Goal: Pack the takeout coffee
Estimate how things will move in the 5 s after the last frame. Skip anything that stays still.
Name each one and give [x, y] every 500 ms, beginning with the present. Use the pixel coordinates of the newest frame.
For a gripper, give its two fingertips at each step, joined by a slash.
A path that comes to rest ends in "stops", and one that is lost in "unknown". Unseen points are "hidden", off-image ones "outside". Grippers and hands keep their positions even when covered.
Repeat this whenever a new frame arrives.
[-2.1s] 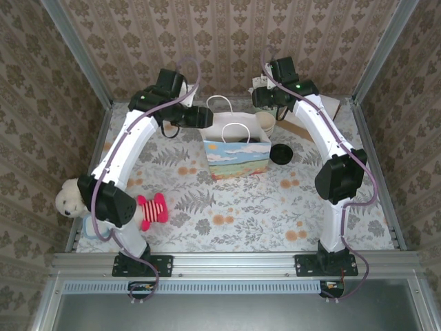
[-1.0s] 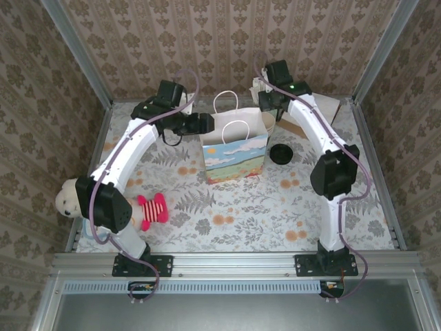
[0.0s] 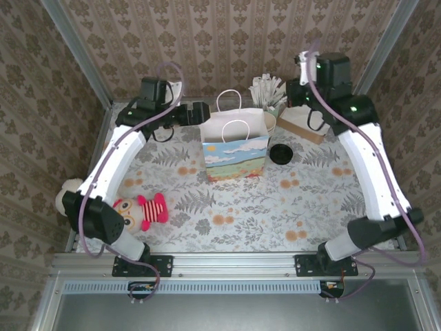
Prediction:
paper-wrapped straw: [282, 101] [249, 121] hidden hidden hidden hidden hidden hidden hidden hidden hidden
robot's left gripper: [187, 115]/[208, 113] [178, 113]/[201, 111] [182, 116]/[203, 114] [183, 121]/[204, 120] [182, 117]/[203, 116] [181, 117]/[203, 117] [180, 118]/[202, 119] [181, 119]/[203, 120] [181, 119]/[203, 120] [177, 116]/[199, 118] [171, 110]/[194, 113]
robot's right gripper: [289, 84]/[289, 84] [269, 108]/[270, 108] [263, 103]/[276, 104] [324, 108]/[342, 118] [320, 116]/[333, 122] [320, 123]/[328, 125] [322, 123]/[325, 123] [323, 117]/[326, 117] [324, 117]/[324, 117] [326, 114]/[326, 114] [326, 111]/[327, 111]

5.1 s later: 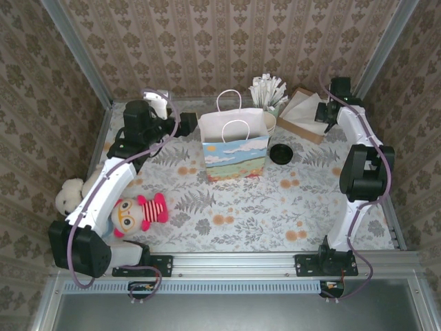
landscape-print paper bag: [235, 141] [235, 141] [235, 141] [235, 141] [235, 142] [235, 142] [235, 143] [232, 146] [229, 148] stops
white paper napkin: [309, 114] [309, 116] [308, 117] [308, 117] [296, 114] [259, 103] [227, 97] [226, 115] [225, 134] [227, 139] [230, 138]
robot's left gripper: [171, 111]/[194, 114] [173, 112]/[195, 116] [171, 113]/[194, 116] [170, 116]/[193, 118] [170, 117]/[193, 120] [187, 109]/[207, 123] [211, 91]/[222, 120] [186, 103]/[207, 119] [175, 117]/[198, 121] [182, 123]/[201, 127] [192, 130]/[205, 131]
robot's right gripper: [325, 117]/[326, 117] [321, 114]/[333, 117] [291, 104]/[311, 110] [292, 111]/[299, 114] [303, 97]/[303, 97] [273, 70]/[274, 70] [224, 104]/[224, 104] [225, 140]/[225, 140] [227, 143]/[230, 131] [251, 117]/[259, 106] [246, 120]/[246, 120]

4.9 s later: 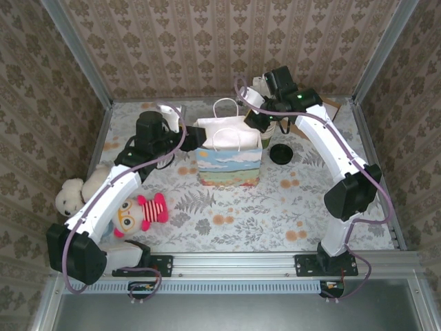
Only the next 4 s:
landscape-print paper bag: [228, 149] [231, 148] [235, 147] stops
white paper napkin: [229, 139] [231, 136] [233, 133] [235, 130] [235, 133] stops
robot's left gripper: [190, 129]/[205, 131] [205, 135]/[213, 136] [208, 135]/[216, 135] [206, 133]/[214, 133] [209, 132]/[215, 132] [212, 132]/[219, 131] [174, 119]/[194, 119] [115, 151]/[140, 142] [132, 159]/[155, 157]
robot's right gripper: [246, 121]/[247, 119] [243, 123]/[244, 120] [240, 137]/[245, 124] [256, 127]/[265, 113] [241, 136]/[242, 135] [221, 136]/[221, 136] [239, 120]/[251, 104] [324, 122]/[354, 128] [320, 159]/[343, 168]

